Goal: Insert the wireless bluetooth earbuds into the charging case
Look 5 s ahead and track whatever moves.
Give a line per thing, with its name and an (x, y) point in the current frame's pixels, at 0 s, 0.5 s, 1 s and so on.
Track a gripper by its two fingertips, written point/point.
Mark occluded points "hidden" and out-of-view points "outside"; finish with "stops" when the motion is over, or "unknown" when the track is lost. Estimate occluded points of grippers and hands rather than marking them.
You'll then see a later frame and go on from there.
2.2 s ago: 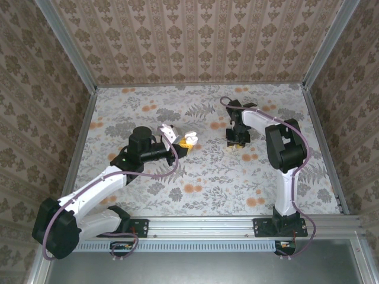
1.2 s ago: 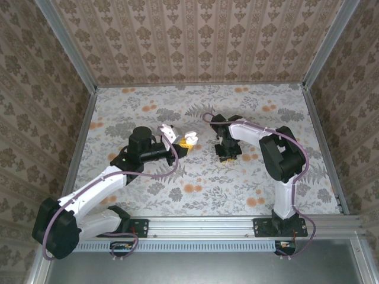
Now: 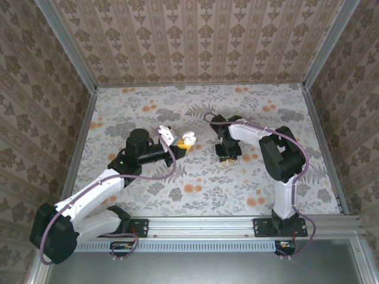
white earbud: (229, 163) (229, 163) hidden hidden (206, 129) (198, 129) (195, 130) (194, 131) stops
robot's right gripper: (224, 161)/(229, 161) (225, 161)/(228, 161) (225, 154)/(227, 154) (219, 136)/(221, 136) (208, 131)/(210, 130) (197, 131)/(198, 129) (196, 130)/(197, 129) (196, 132)/(197, 131) (195, 134)/(196, 133) (193, 139)/(198, 133) (194, 139)/(203, 129)

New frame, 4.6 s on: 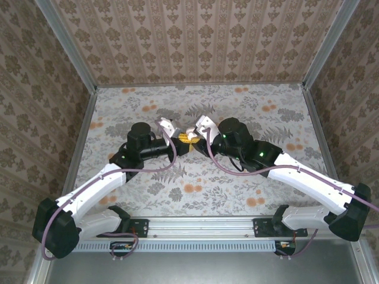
robot's right gripper: (193, 139)/(198, 132) (197, 137)/(206, 126) (201, 121)/(212, 114) (195, 129)/(203, 126) (195, 133)/(202, 131) (196, 133)/(201, 131) (198, 131)/(203, 129) (194, 133)/(200, 131) (196, 133)/(199, 132) (200, 129)/(206, 127) (201, 119)/(208, 119)

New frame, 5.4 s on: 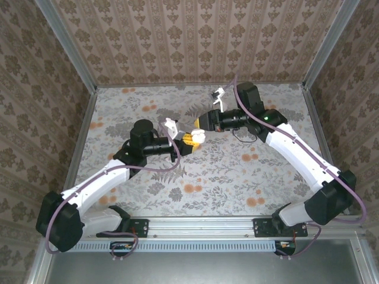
white charging case: (198, 136) (198, 137) (198, 137) (192, 124) (198, 118) (201, 120) (203, 123) (204, 125) hidden hidden hidden
robot's left gripper: (198, 141)/(198, 144) (198, 142)/(198, 144) (198, 141)/(199, 144) (190, 128)/(191, 129) (196, 123)/(198, 124) (207, 126)/(209, 126) (202, 130)/(207, 131) (181, 118)/(190, 120) (135, 138)/(147, 136) (147, 139)/(158, 140) (150, 140)/(162, 145)
robot's right gripper: (195, 124)/(199, 125) (195, 127)/(197, 128) (197, 132)/(199, 132) (215, 121)/(221, 121) (231, 126)/(239, 128) (241, 128)/(250, 131) (244, 132)/(253, 135) (229, 134)/(239, 134) (181, 131)/(192, 127) (176, 138)/(187, 135) (204, 139)/(216, 139)

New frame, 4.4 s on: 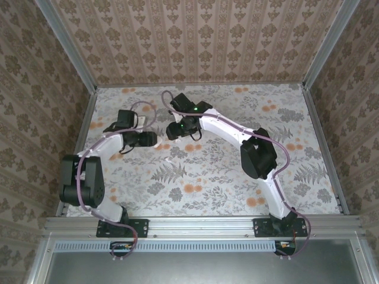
white charging case: (156, 142) hidden hidden hidden (185, 140) (191, 140) (197, 139) (203, 138) (201, 126) (196, 121) (195, 121)
robot's left gripper: (143, 140)/(154, 140) (151, 138)/(162, 143) (151, 142)/(161, 147) (156, 143)/(163, 147) (175, 141)/(180, 147) (197, 145)/(200, 152) (202, 145)/(204, 153) (191, 133)/(200, 147) (183, 118)/(193, 128) (187, 117)/(191, 124) (191, 117)/(193, 122)
robot's right gripper: (172, 136)/(183, 132) (202, 140)/(214, 140) (207, 138)/(218, 138) (207, 136)/(218, 138) (210, 135)/(218, 139) (203, 136)/(210, 140) (203, 143)/(206, 144) (204, 137)/(205, 137) (202, 120)/(204, 120) (196, 118)/(197, 117) (195, 116)/(196, 116)

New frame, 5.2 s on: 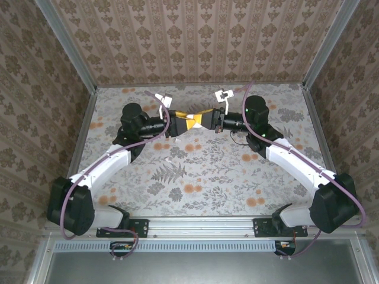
white charging case: (195, 121) (195, 119) (195, 121) (195, 126) (179, 122) (155, 131) (149, 137) (149, 139) stops
robot's left gripper: (193, 118)/(194, 122) (194, 120)/(195, 122) (193, 123)/(194, 125) (191, 130)/(192, 132) (175, 126)/(177, 128) (149, 138)/(152, 139) (146, 142)/(148, 143) (146, 144)/(149, 146) stops
robot's right gripper: (195, 117)/(196, 116) (197, 115)/(197, 114) (197, 116)/(198, 115) (200, 114)/(204, 114) (200, 114)/(206, 115) (175, 141)/(183, 140) (169, 157)/(176, 155) (168, 162)/(175, 161) (167, 163)/(174, 162) (160, 169)/(167, 167) (164, 161)/(170, 160)

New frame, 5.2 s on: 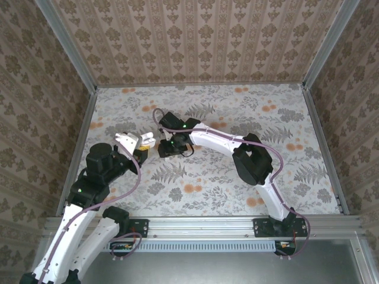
white charging case: (148, 140) (147, 141) (146, 142) (146, 142) (150, 141) (157, 138) (172, 133) (181, 131) (181, 127) (181, 123) (181, 121)
robot's left gripper: (144, 144)/(147, 146) (143, 145)/(146, 147) (141, 146)/(144, 148) (142, 147)/(144, 149) (142, 147)/(145, 149) (153, 143)/(156, 144) (169, 137)/(171, 139) (180, 134)/(182, 137) (180, 129)/(183, 131) (179, 126)/(182, 129) (179, 126)/(181, 128)
robot's right gripper: (163, 155)/(170, 154) (164, 157)/(174, 154) (163, 159)/(172, 156) (164, 160)/(171, 157) (167, 158)/(172, 157) (183, 140)/(188, 140) (190, 124)/(194, 124) (191, 119)/(194, 119) (184, 119)/(187, 118) (181, 120)/(184, 119) (179, 120)/(181, 120)

